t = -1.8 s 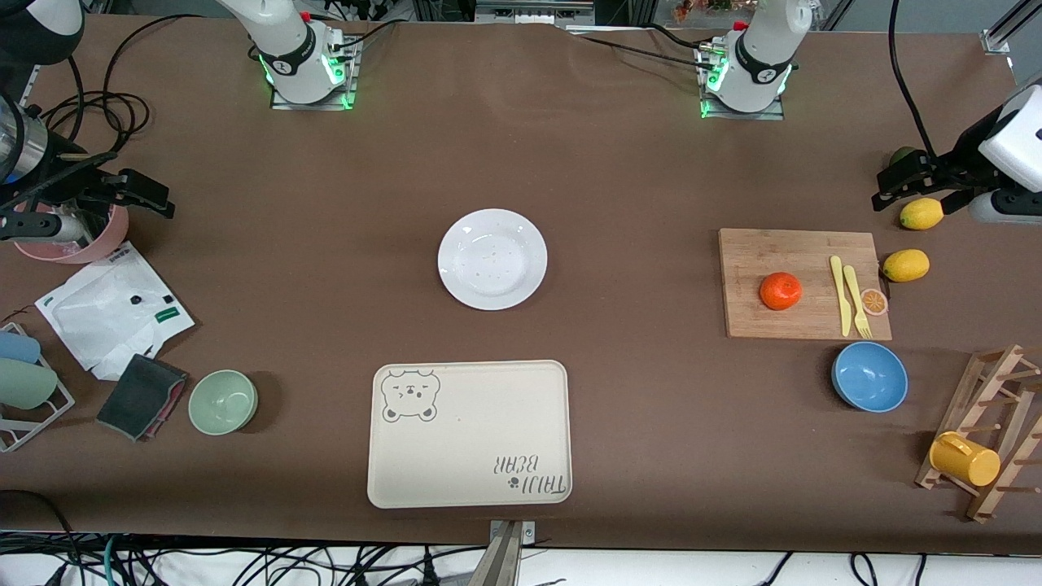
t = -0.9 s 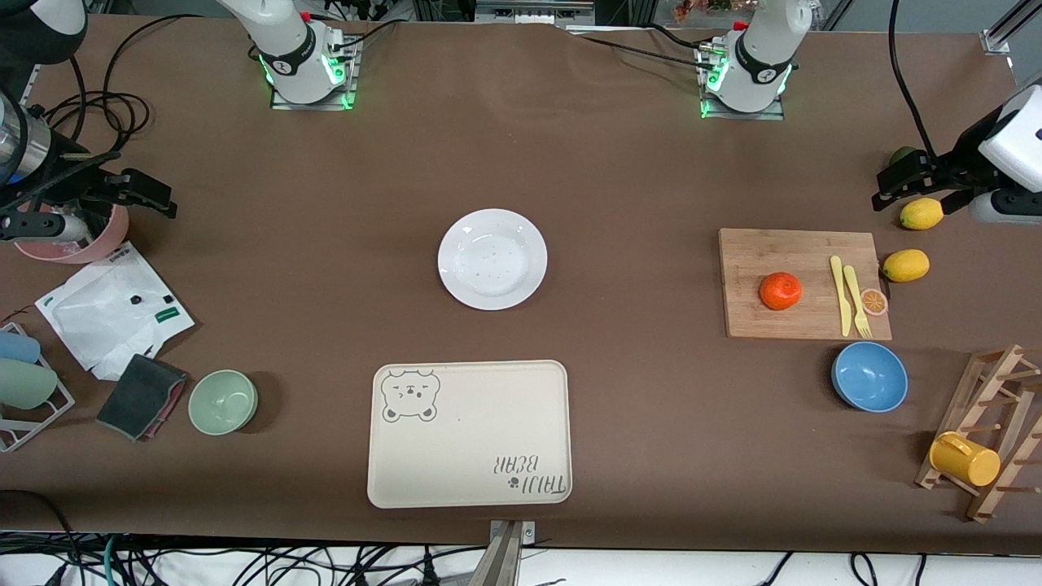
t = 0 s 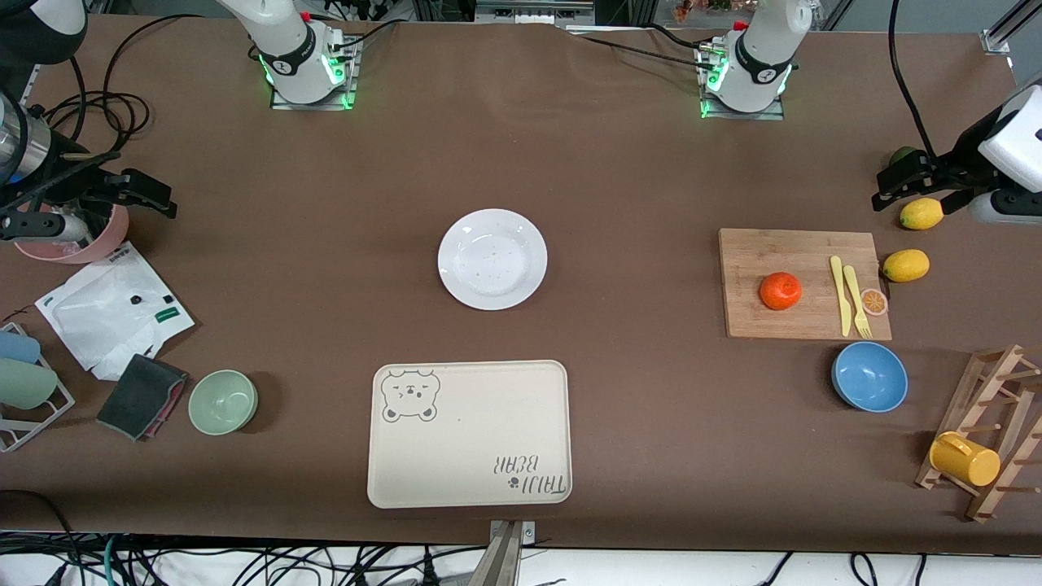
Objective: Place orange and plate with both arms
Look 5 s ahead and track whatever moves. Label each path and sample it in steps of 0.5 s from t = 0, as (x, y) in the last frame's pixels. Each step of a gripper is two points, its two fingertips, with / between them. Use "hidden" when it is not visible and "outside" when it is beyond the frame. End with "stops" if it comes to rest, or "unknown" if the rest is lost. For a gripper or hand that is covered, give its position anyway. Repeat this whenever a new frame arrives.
robot's left gripper: (877, 204)/(941, 207) (876, 204)/(940, 207) (876, 203)/(940, 207) (857, 206)/(919, 211) (821, 255)/(875, 258) (790, 288)/(838, 291) (777, 292)/(821, 295) (767, 293)/(810, 294) (766, 295)/(801, 296) (763, 296)/(799, 297) (751, 291)/(791, 290)

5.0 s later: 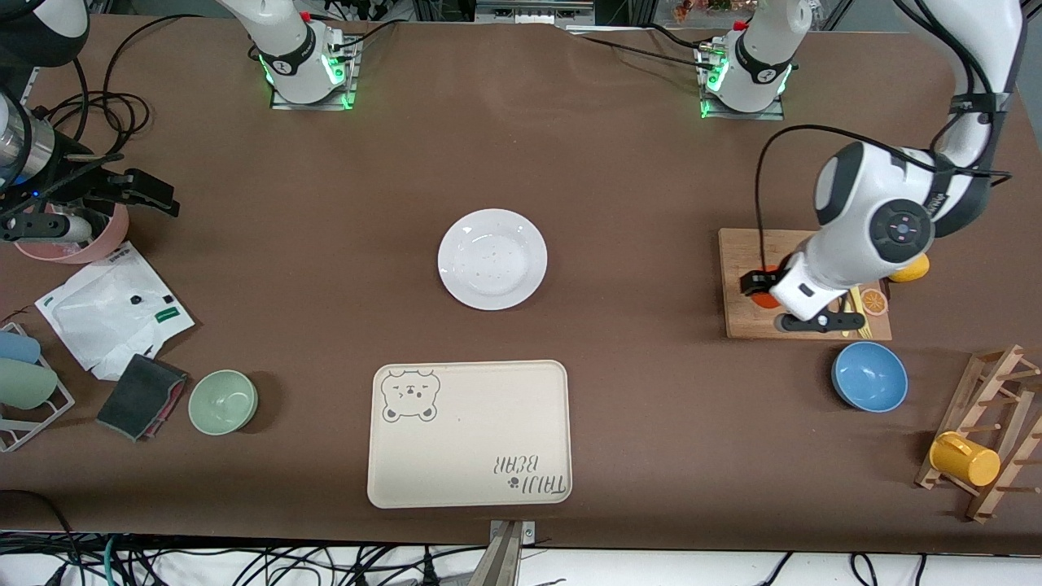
orange: (770, 290) (676, 278) (566, 268) (526, 264) (493, 261) stops
robot's left gripper: (747, 290)/(787, 289) (656, 283)/(693, 271) (554, 286)/(586, 265) (502, 292)/(530, 270) (480, 269)/(508, 250) (482, 272)/(511, 253) (501, 277)/(536, 251) (588, 279)/(631, 251) (716, 285)/(768, 271) (806, 251)/(865, 252) (893, 236)/(957, 240)
robot's right gripper: (115, 211)/(173, 211) (115, 210)/(174, 211) (116, 210)/(174, 211) (116, 210)/(174, 210) (116, 210)/(174, 210) (116, 210)/(174, 210) (117, 210)/(174, 210) (185, 226)/(236, 223) (292, 264)/(331, 262) (362, 272)/(395, 268) (381, 266)/(402, 257)

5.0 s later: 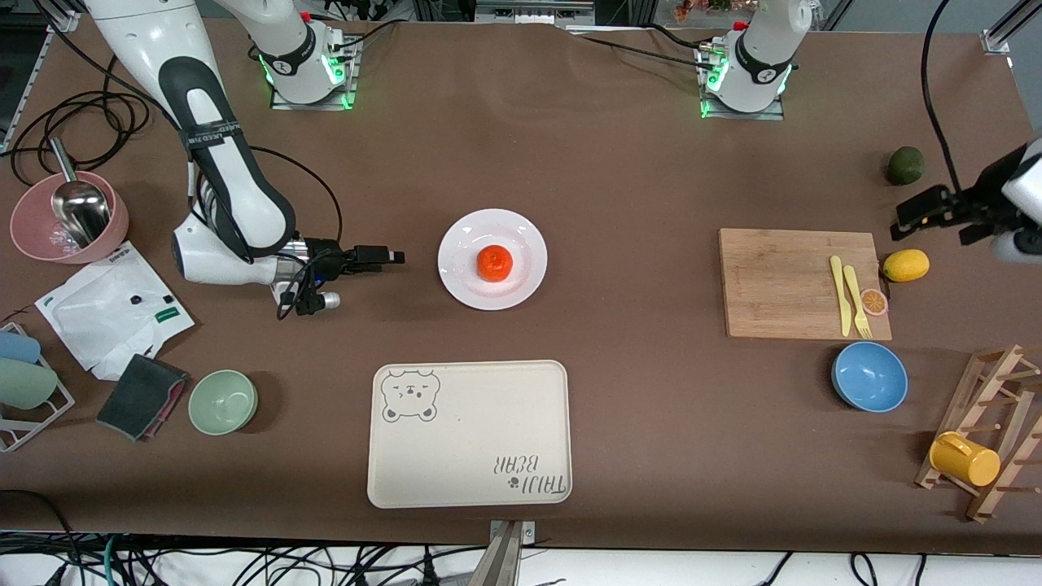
orange: (493, 262) (493, 262) (493, 262) (493, 262) (494, 262) (496, 264) (499, 266) (498, 277) (490, 308) (467, 356) (448, 396)
white plate: (492, 259) (492, 259) (492, 259) (492, 259) (492, 259) (494, 260) (496, 261) (495, 272) (487, 301) (465, 349) (446, 388)
robot's left gripper: (895, 233)/(959, 237) (898, 213)/(966, 216) (893, 211)/(960, 214) stops
robot's right gripper: (381, 265)/(403, 257) (405, 267)/(422, 257) (427, 268)/(444, 259) (436, 269)/(453, 261) (442, 268)/(454, 262) (448, 267)/(454, 264) (452, 268)/(452, 267) (449, 275)/(450, 275) (442, 298)/(443, 298) (413, 340)/(413, 339) (393, 383)/(393, 383)

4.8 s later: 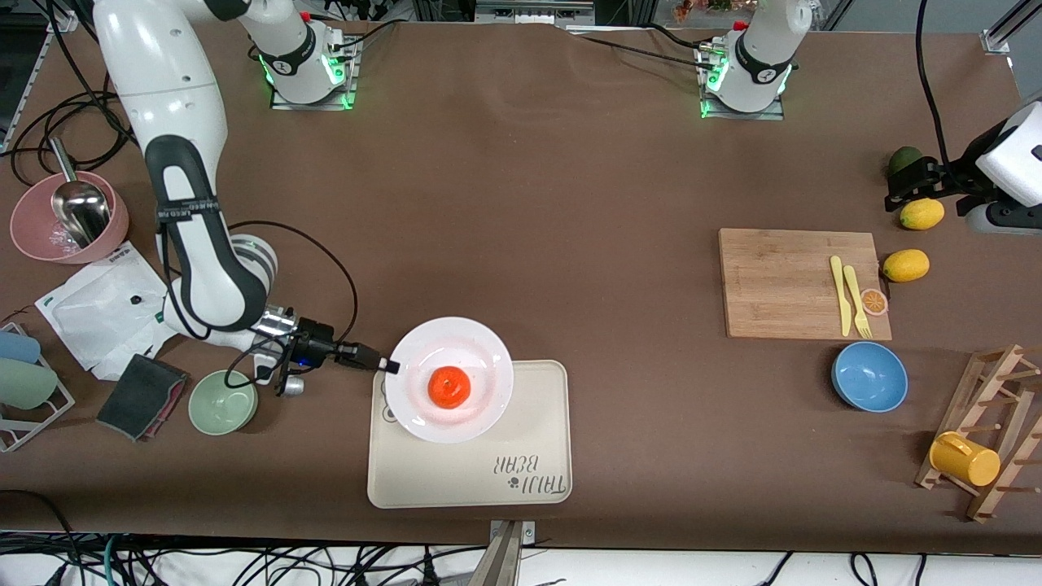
orange: (449, 387) (445, 408) (440, 429) (444, 429) (448, 426) stops
white plate: (448, 379) (444, 400) (440, 420) (444, 421) (448, 418) stops
robot's right gripper: (397, 368)/(398, 368) (392, 398)/(392, 399) (392, 407)/(392, 407) (397, 404)/(398, 404) (405, 400)/(406, 401) (396, 402)/(405, 404) (388, 404)/(402, 405) (358, 401)/(380, 394) (282, 363)/(315, 346) (219, 329)/(262, 311) (182, 295)/(237, 286)

